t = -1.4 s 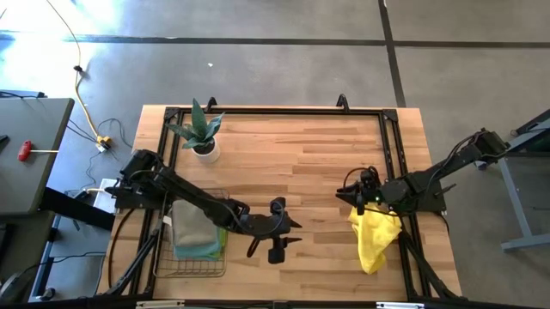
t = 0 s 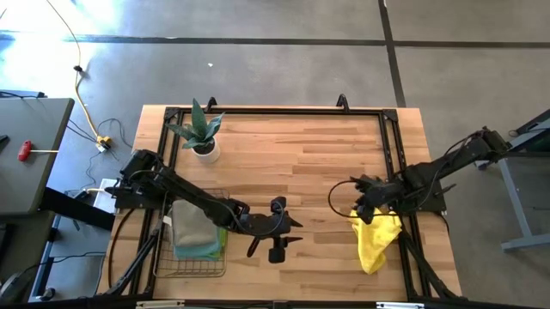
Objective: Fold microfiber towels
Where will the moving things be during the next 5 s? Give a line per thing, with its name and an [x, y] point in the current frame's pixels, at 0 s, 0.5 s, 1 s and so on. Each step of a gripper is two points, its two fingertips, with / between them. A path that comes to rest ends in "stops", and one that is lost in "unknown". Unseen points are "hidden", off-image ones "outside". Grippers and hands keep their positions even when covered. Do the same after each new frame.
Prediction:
yellow microfiber towel: [375, 234] [375, 234] [375, 234] [375, 233] [375, 233] [372, 232] [361, 223] [349, 215] [345, 213] [342, 212] [340, 210]
robot's left gripper: [303, 228]/[303, 238] [303, 226]/[303, 237] [302, 226]/[302, 237] [301, 226]/[301, 237] [300, 226]/[300, 237] [299, 226]/[299, 237] [299, 226]/[299, 237] [304, 203]/[306, 213] [315, 189]/[317, 199] [316, 189]/[317, 199] [320, 188]/[321, 198]
robot's right gripper: [351, 208]/[354, 203] [363, 211]/[371, 204] [366, 213]/[373, 204] [361, 213]/[364, 208] [362, 214]/[366, 208] [365, 212]/[365, 212] [349, 197]/[349, 197] [343, 199]/[343, 199] [339, 196]/[339, 196] stops

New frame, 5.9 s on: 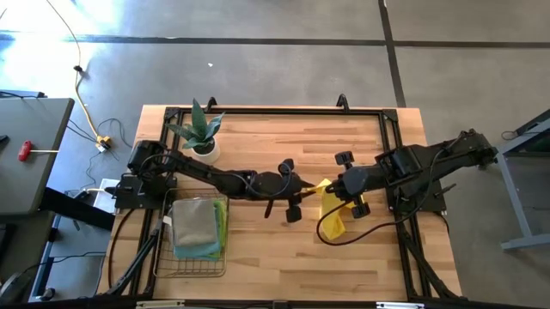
yellow microfiber towel: [333, 207] [331, 208] [328, 209] [327, 209] [327, 209] [327, 208] [323, 199] [312, 176] [297, 157] [299, 129] [298, 147]
robot's left gripper: [315, 187]/[316, 193] [316, 193]/[316, 193] [316, 194]/[316, 194] [315, 194]/[315, 194] [315, 194]/[315, 194] [311, 195]/[311, 195] [296, 182]/[296, 182] [286, 153]/[286, 153] [278, 128]/[278, 128] [270, 91]/[270, 91] [281, 172]/[281, 172]
robot's right gripper: [332, 189]/[332, 189] [335, 192]/[334, 188] [341, 206]/[341, 199] [339, 208]/[341, 203] [336, 204]/[339, 198] [338, 207]/[338, 207] [348, 195]/[348, 195] [354, 157]/[354, 157] [350, 129]/[350, 129] [344, 92]/[344, 92] [344, 165]/[344, 165]

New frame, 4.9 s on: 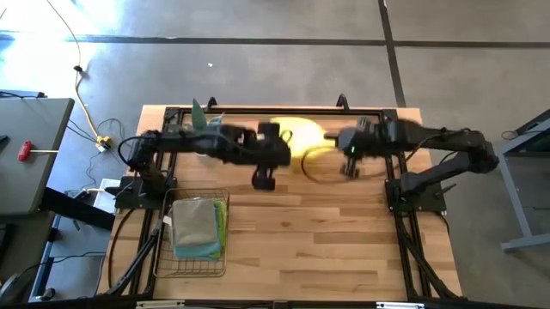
yellow microfiber towel: [297, 139] [299, 180] [298, 196] [300, 189] [301, 185] [297, 179] [294, 174] [294, 171] [293, 168] stops
robot's left gripper: [281, 154]/[281, 154] [276, 234]/[276, 234] [276, 233]/[276, 233] [273, 196]/[273, 196] [269, 184]/[269, 184] [267, 169]/[267, 169] [262, 160]/[262, 160] [265, 154]/[265, 154] [268, 146]/[268, 146] [266, 147]/[267, 149] [266, 148]/[267, 154]
robot's right gripper: [343, 146]/[343, 146] [342, 216]/[342, 216] [337, 214]/[337, 214] [332, 180]/[332, 180] [326, 167]/[326, 167] [323, 159]/[323, 159] [321, 157]/[321, 156] [325, 155]/[325, 154] [326, 152]/[326, 152] [326, 153]/[327, 149] [319, 168]/[321, 161]

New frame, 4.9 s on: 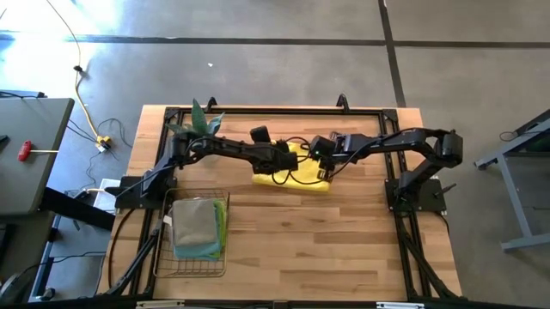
yellow microfiber towel: [291, 166] [292, 171] [297, 184] [300, 190] [301, 191] [303, 199] [304, 201] [307, 201] [315, 199] [318, 196] [310, 200]
robot's left gripper: [264, 139]/[265, 145] [270, 179]/[270, 185] [282, 205]/[283, 211] [273, 187]/[274, 193] [271, 190]/[271, 196] [270, 208]/[271, 214] [276, 209]/[277, 215] [276, 207]/[277, 214] [275, 209]/[276, 215] [268, 213]/[268, 221] [262, 215]/[262, 223]
robot's right gripper: [322, 161]/[325, 154] [319, 186]/[320, 181] [331, 188]/[332, 184] [334, 189]/[338, 181] [332, 191]/[337, 185] [329, 191]/[333, 186] [328, 194]/[332, 189] [331, 192]/[332, 192] [346, 181]/[346, 181] [337, 185]/[337, 185] [316, 200]/[316, 200]

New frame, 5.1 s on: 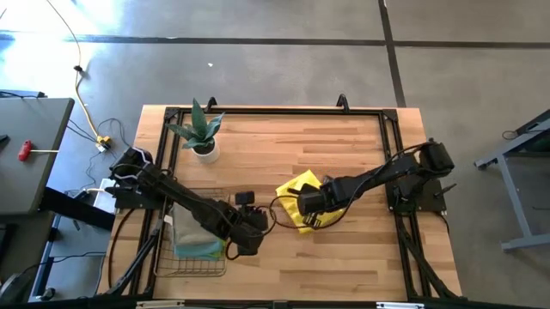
yellow microfiber towel: [308, 201] [303, 203] [293, 205] [284, 206] [278, 207] [276, 207] [274, 207] [274, 207] [276, 207] [288, 205] [300, 204]
robot's right gripper: [312, 203]/[312, 203] [300, 209]/[300, 209] [290, 209]/[290, 209] [278, 209]/[278, 209] [269, 209]/[271, 205] [266, 203]/[269, 197] [264, 210]/[267, 203] [284, 201]/[288, 194] [268, 220]/[269, 212] [285, 208]/[287, 201] [312, 206]/[314, 199]

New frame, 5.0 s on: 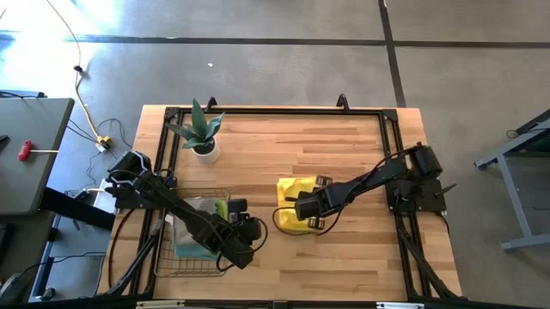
yellow microfiber towel: [300, 204] [300, 204] [301, 204] [301, 204] [300, 204] [298, 203] [297, 217] stops
robot's left gripper: [255, 222]/[256, 230] [282, 229]/[282, 237] [302, 230]/[300, 242] [307, 225]/[305, 236] [304, 221]/[302, 232] [295, 221]/[293, 230] [292, 238]/[289, 246] [294, 245]/[290, 254] [291, 239]/[287, 253] [291, 235]/[286, 249] [292, 225]/[289, 239]
robot's right gripper: [312, 206]/[314, 199] [328, 198]/[331, 190] [329, 206]/[331, 198] [333, 204]/[333, 196] [337, 202]/[338, 195] [341, 215]/[340, 208] [340, 207]/[340, 200] stops

